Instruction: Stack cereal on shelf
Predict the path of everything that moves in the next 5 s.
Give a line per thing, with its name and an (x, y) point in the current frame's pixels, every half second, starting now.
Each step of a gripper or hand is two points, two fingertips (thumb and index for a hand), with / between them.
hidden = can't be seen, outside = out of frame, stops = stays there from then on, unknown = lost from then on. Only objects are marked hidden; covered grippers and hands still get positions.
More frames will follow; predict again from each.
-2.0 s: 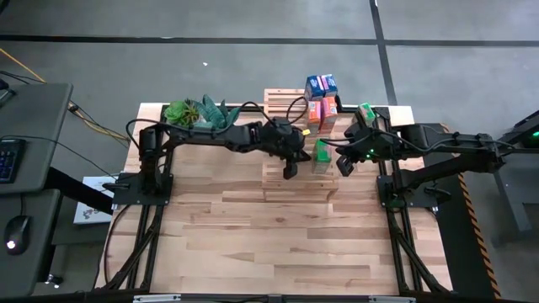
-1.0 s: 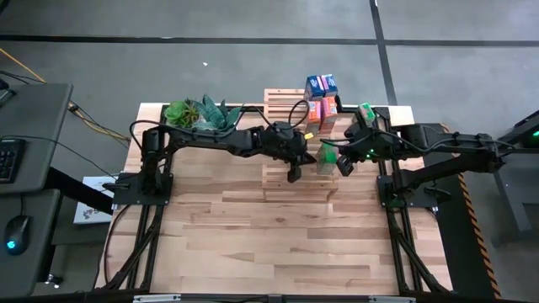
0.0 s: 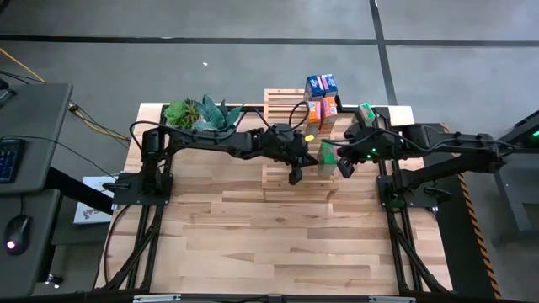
robot's left gripper: (317, 163)/(317, 163) (317, 163)/(317, 163) (304, 143)/(304, 143) (267, 89)/(267, 89) (235, 94)/(235, 94) stops
robot's right gripper: (334, 152)/(334, 152) (335, 151)/(335, 151) (342, 143)/(342, 143) (352, 106)/(352, 106) (358, 109)/(371, 108) (359, 112)/(375, 110) (358, 114)/(373, 112) (356, 113)/(371, 111) (359, 107)/(375, 107) stops

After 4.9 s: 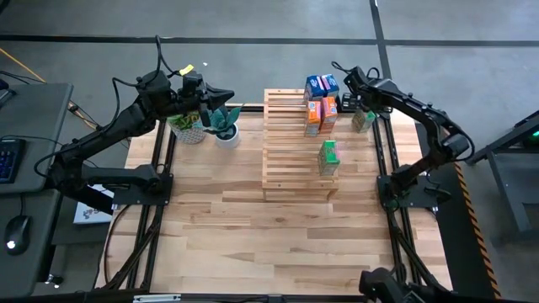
green cereal box: (363, 118) (364, 118) (364, 118) (364, 118) (365, 106) (364, 72) (357, 41) (341, 37) (315, 50) (294, 78) (289, 116)
robot's right gripper: (357, 105)/(373, 107) (360, 113)/(376, 112) (358, 115)/(374, 114) (361, 115)/(371, 114) (362, 110)/(371, 110) (367, 73)/(376, 74) (362, 36)/(372, 36) (347, 39)/(357, 38) (326, 49)/(334, 46) (307, 75)/(313, 68) (299, 112)/(301, 102)

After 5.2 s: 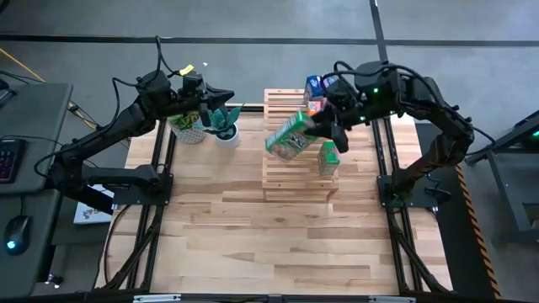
green cereal box: (291, 136) (296, 159) (303, 155) (307, 153) stops
robot's left gripper: (234, 93)/(234, 93) (234, 93)/(234, 93) (234, 93)/(234, 93) (234, 93)/(234, 93) (234, 93)/(234, 93) (234, 93)/(234, 93) (234, 93)/(234, 93) (237, 94)/(237, 94) (264, 109)/(264, 109) (293, 131)/(293, 131) (299, 138)/(299, 138)
robot's right gripper: (304, 131)/(305, 122) (303, 155)/(304, 146) (305, 150)/(306, 140) (305, 150)/(306, 140) (304, 150)/(306, 139) (304, 153)/(306, 140) (303, 151)/(305, 138) (304, 151)/(305, 140) (311, 166)/(311, 166) stops

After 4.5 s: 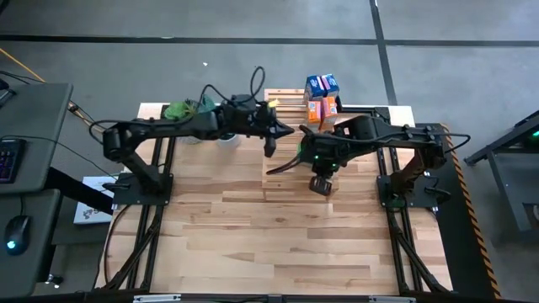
robot's left gripper: (293, 131)/(293, 131) (299, 138)/(299, 138) (299, 143)/(299, 143) (297, 150)/(297, 150) (297, 151)/(297, 151) (299, 146)/(299, 146) (300, 155)/(300, 155) (301, 162)/(301, 162) (304, 163)/(304, 163) (302, 161)/(302, 161) (299, 168)/(299, 168)
robot's right gripper: (314, 171)/(314, 171) (312, 169)/(312, 169) (311, 164)/(311, 164) (311, 161)/(311, 161) (311, 171)/(311, 171) (310, 167)/(310, 167) (316, 136)/(316, 136) (322, 114)/(322, 114) (325, 106)/(325, 106) stops

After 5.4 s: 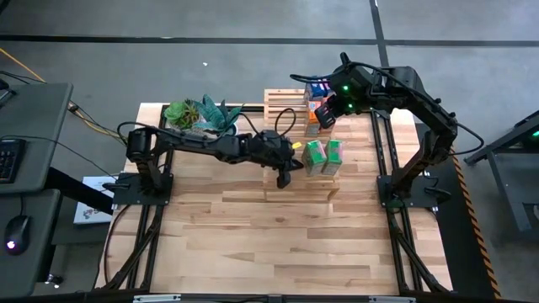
robot's left gripper: (302, 166)/(302, 166) (303, 156)/(303, 156) (297, 151)/(297, 151) (255, 117)/(255, 117) (218, 148)/(218, 148) (213, 162)/(213, 162) (213, 164)/(213, 164) stops
robot's right gripper: (326, 105)/(326, 105) (325, 104)/(325, 104) (327, 102)/(327, 102) (326, 105)/(326, 105) (322, 108)/(322, 108) (329, 108)/(329, 108) (365, 132)/(365, 132) (357, 163)/(357, 163) (363, 154)/(363, 154) (351, 173)/(351, 173) (342, 181)/(342, 181)

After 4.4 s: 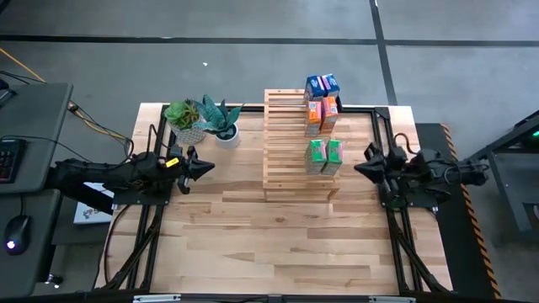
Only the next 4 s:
human hand: outside outside outside outside outside outside outside (0, 251)/(4, 235) (0, 240)/(8, 223)
robot's right gripper: (353, 166)/(353, 166) (343, 181)/(343, 181) (338, 175)/(338, 175) stops

